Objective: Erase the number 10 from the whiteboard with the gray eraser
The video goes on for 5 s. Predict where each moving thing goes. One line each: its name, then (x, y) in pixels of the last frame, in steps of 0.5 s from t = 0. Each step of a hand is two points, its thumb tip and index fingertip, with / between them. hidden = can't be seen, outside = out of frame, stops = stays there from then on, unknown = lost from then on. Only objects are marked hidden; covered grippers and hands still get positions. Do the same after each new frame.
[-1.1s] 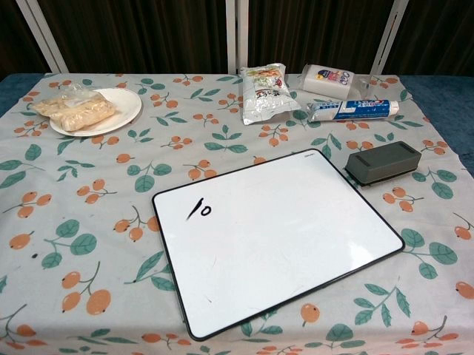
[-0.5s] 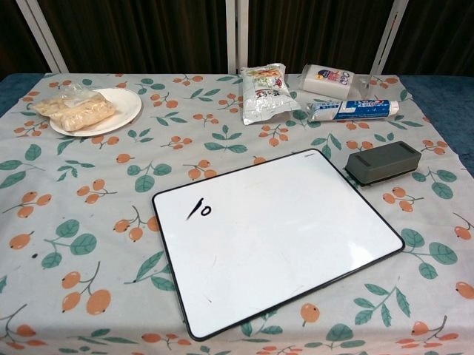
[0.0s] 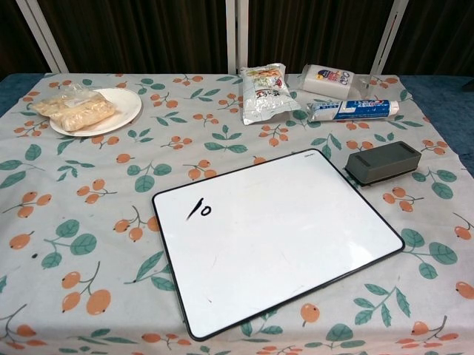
gray eraser: (383, 163) (383, 163) (383, 163) (383, 163) (383, 162) (369, 159) (294, 169) (224, 203) (187, 212) (186, 187) (218, 204)
robot hand: outside (424, 166)/(378, 115) (404, 173)/(361, 130) (390, 176)/(356, 146) (388, 174)/(360, 151) (374, 170)/(345, 146) (303, 182)/(269, 155) (235, 215)/(200, 190) (199, 221)/(164, 198) (195, 197)/(165, 174) (230, 212)/(195, 190)

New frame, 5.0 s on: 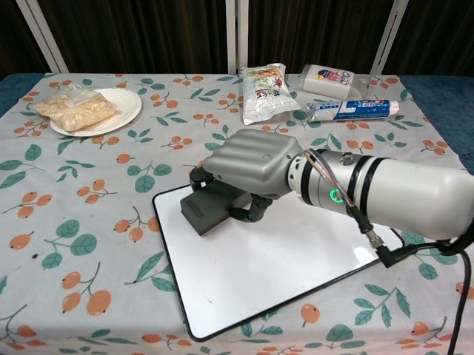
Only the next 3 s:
gray eraser: (218, 204) (189, 205) (188, 181) (260, 118) (405, 132) (436, 159) (435, 166)
robot hand: (230, 212)/(195, 190) (199, 216)/(168, 191) (197, 193)/(168, 167) (266, 133)/(238, 102) (410, 146)/(380, 117) (445, 178)/(405, 131) outside

